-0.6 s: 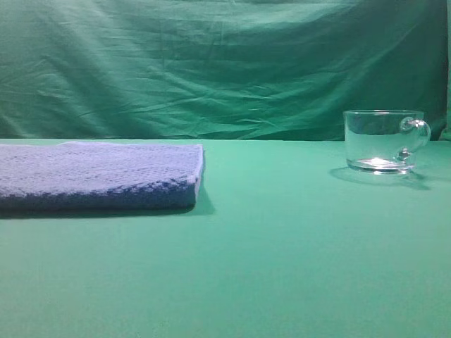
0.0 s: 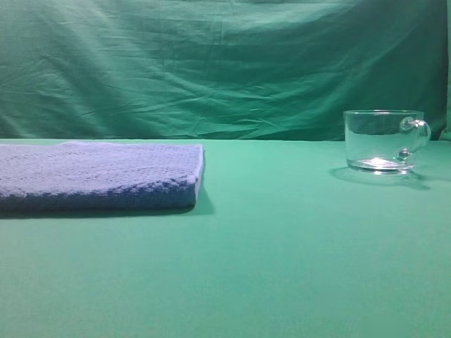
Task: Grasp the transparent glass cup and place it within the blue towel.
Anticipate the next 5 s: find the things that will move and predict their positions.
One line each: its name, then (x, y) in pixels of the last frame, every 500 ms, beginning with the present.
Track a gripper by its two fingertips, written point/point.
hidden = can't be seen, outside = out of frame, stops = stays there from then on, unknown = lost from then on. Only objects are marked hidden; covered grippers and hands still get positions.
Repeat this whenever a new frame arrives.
transparent glass cup: (385, 141) (385, 141) (385, 141) (385, 141) (385, 141) (385, 141) (385, 141) (365, 131) (267, 85) (194, 71) (153, 100)
black robot gripper: outside outside outside outside outside outside outside (381, 140)/(407, 141) (287, 85)/(306, 87) (225, 46)/(238, 47) (204, 24)/(215, 25)

